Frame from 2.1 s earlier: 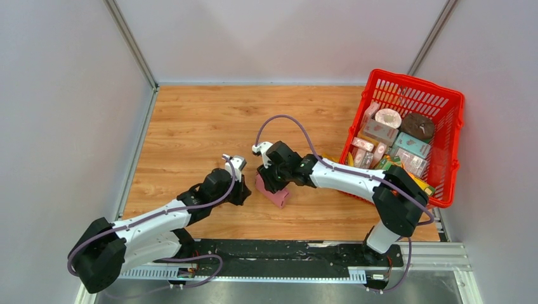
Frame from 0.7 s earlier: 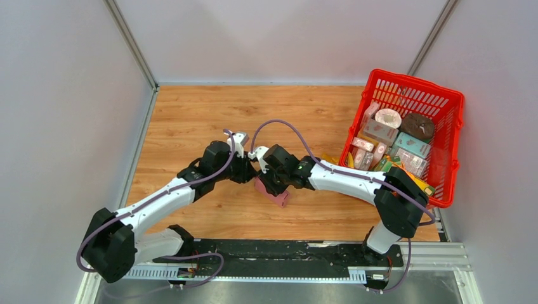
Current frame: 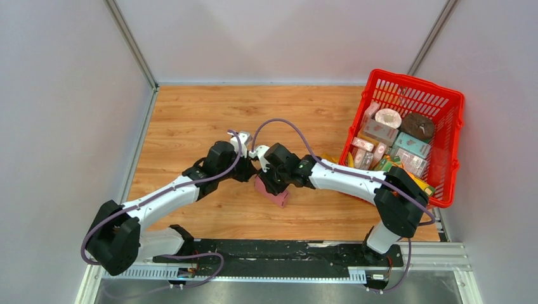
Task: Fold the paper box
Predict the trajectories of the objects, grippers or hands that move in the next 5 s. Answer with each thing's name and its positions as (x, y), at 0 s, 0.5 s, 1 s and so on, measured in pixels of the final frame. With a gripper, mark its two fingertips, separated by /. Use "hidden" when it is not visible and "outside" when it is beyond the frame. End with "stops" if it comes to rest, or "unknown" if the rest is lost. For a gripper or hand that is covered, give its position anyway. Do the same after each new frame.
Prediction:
robot's left gripper: (257, 171)/(257, 171) (257, 175)/(257, 175) (250, 178)/(250, 178) (244, 176)/(250, 178) (250, 172)/(254, 173) (252, 172)/(252, 172) (249, 174)/(249, 174) stops
robot's right gripper: (267, 191)/(271, 187) (266, 191)/(270, 187) (264, 190)/(267, 186) (262, 191)/(266, 187) (262, 191)/(265, 187) (261, 191)/(265, 187) (260, 191)/(264, 187) (260, 191)/(263, 187) (259, 191)/(263, 186) (267, 193)/(278, 184) (280, 188)/(290, 182)

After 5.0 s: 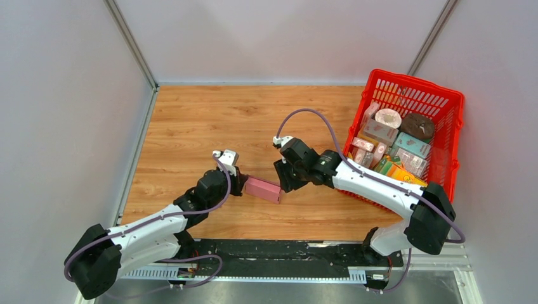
robot's right gripper: (282, 188)/(290, 183) (282, 191)/(290, 187) (282, 190)/(284, 189) (283, 189)/(283, 189) (278, 192)/(278, 192) (273, 196)/(278, 195) (264, 196)/(277, 182) (264, 196)/(270, 188) (264, 195)/(267, 190) (265, 193)/(272, 184) (271, 193)/(287, 184)

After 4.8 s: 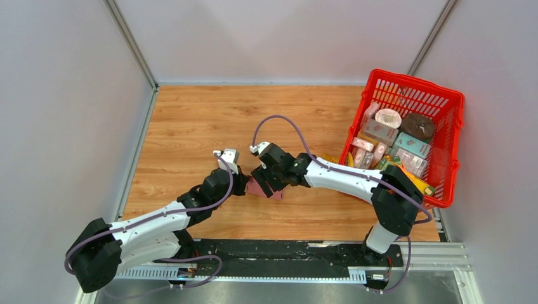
robot's right gripper: (265, 191)/(279, 180) (277, 191)/(291, 186) (281, 190)/(287, 188) (283, 188)/(283, 188) (281, 189)/(281, 189) (279, 189)/(279, 189) (279, 190)/(281, 190) (272, 191)/(286, 182) (263, 193)/(271, 180) (268, 185)/(270, 180) (268, 186)/(269, 184)

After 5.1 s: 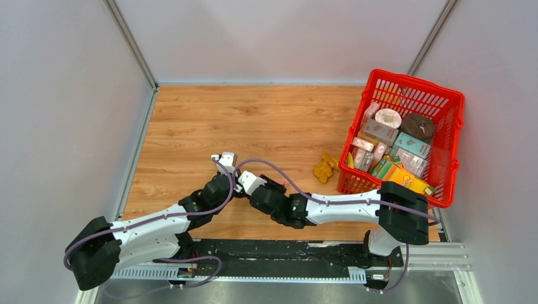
robot's left gripper: (249, 179)/(249, 179) (249, 180)/(249, 180) (249, 180)/(249, 180) (247, 181)/(247, 181) (246, 181)/(246, 181) (247, 180)/(247, 180) (247, 181)/(247, 181) (248, 180)/(248, 180) (249, 181)/(249, 181) (247, 184)/(250, 183) (243, 194)/(249, 194)
robot's right gripper: (264, 192)/(270, 183) (267, 186)/(286, 179) (271, 183)/(289, 182) (273, 179)/(289, 188) (272, 167)/(286, 181) (271, 169)/(282, 182) (271, 180)/(287, 193) (265, 177)/(278, 192) (262, 174)/(271, 187) (261, 175)/(266, 184) (259, 174)/(263, 183)

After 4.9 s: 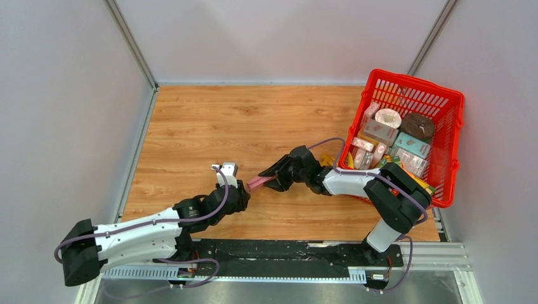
pink paper box: (261, 181) (260, 181) (259, 181) (259, 181) (258, 180) (259, 179) (261, 176) (261, 171) (259, 170) (258, 169) (257, 166)
robot's left gripper: (243, 194)/(249, 194) (247, 177)/(250, 177) (256, 177)/(256, 177) (264, 179)/(264, 179) (260, 170)/(260, 170) (260, 177)/(260, 177) (259, 175)/(259, 175) (259, 182)/(259, 182) (255, 184)/(255, 184) (253, 180)/(254, 180) (250, 167)/(251, 167)
robot's right gripper: (259, 175)/(264, 183) (258, 174)/(262, 182) (257, 173)/(262, 181) (256, 173)/(261, 181) (256, 171)/(261, 179) (255, 170)/(260, 178) (258, 167)/(266, 179) (262, 164)/(276, 174) (261, 160)/(273, 168) (264, 163)/(271, 168) (265, 163)/(269, 165)

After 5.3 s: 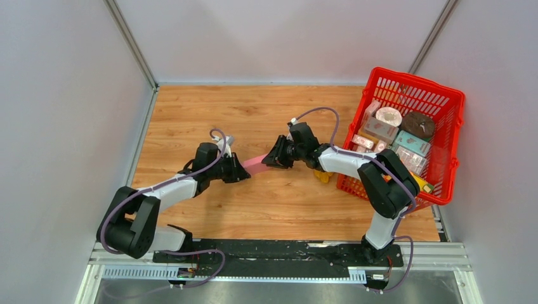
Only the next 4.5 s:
pink paper box: (257, 165) (258, 162) (260, 163) (264, 177) (264, 179) (267, 177) (264, 160) (258, 125) (257, 111) (267, 119)
robot's left gripper: (249, 176)/(249, 176) (240, 182)/(240, 182) (238, 173)/(241, 173) (248, 159)/(249, 159) (242, 173)/(246, 173) (250, 184)/(256, 181) (251, 170)/(254, 168) (244, 117)/(247, 115) (251, 112)/(254, 109) (252, 111)/(256, 108)
robot's right gripper: (264, 161)/(268, 163) (268, 160)/(274, 162) (282, 173)/(294, 173) (273, 156)/(288, 154) (269, 192)/(288, 183) (269, 182)/(287, 176) (272, 168)/(282, 167) (260, 122)/(273, 123) (247, 79)/(263, 81) (266, 110)/(283, 113)

